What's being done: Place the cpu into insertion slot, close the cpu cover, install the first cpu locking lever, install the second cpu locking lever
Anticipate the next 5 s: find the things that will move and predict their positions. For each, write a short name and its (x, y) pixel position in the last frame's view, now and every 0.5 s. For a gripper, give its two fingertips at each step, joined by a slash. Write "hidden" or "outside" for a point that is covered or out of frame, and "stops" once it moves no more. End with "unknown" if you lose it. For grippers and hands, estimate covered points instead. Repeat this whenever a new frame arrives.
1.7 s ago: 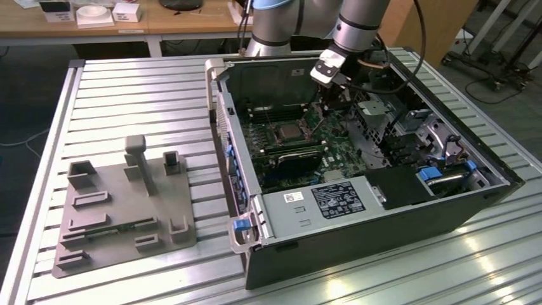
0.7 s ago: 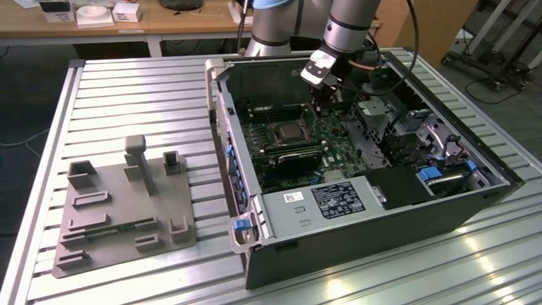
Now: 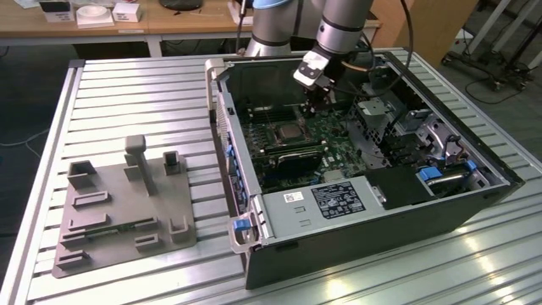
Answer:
metal CPU locking lever: (310, 125) (308, 125) (305, 126) (303, 127) (300, 129) (298, 130) (296, 130) (296, 131) (296, 131) (295, 133) (295, 136)
gripper: (310, 119)/(310, 119) (306, 120)/(306, 120) (301, 121)/(301, 121) (295, 123)/(295, 123) (288, 125)/(288, 125) (285, 126)/(285, 126) (281, 126)/(281, 126) (281, 126)/(281, 126) (281, 127)/(281, 127) stops

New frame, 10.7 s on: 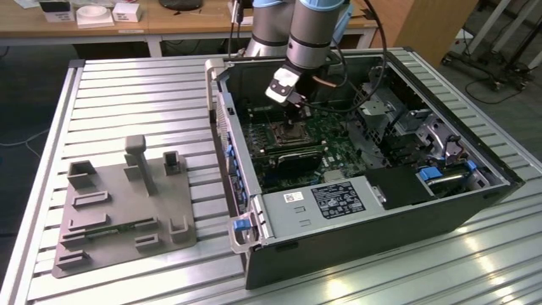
gripper: (290, 129)/(290, 129) (290, 130)/(290, 129) (290, 128)/(290, 128) (291, 125)/(291, 125) (292, 121)/(292, 121) stops

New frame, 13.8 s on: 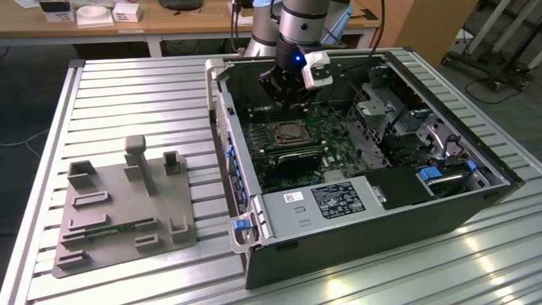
gripper: (285, 116)/(285, 116) (285, 116)/(285, 116) (285, 116)/(285, 116) (285, 116)/(285, 116) (282, 117)/(282, 117) (280, 117)/(280, 117) (279, 117)/(279, 117) (275, 118)/(275, 118) (271, 118)/(270, 118) stops

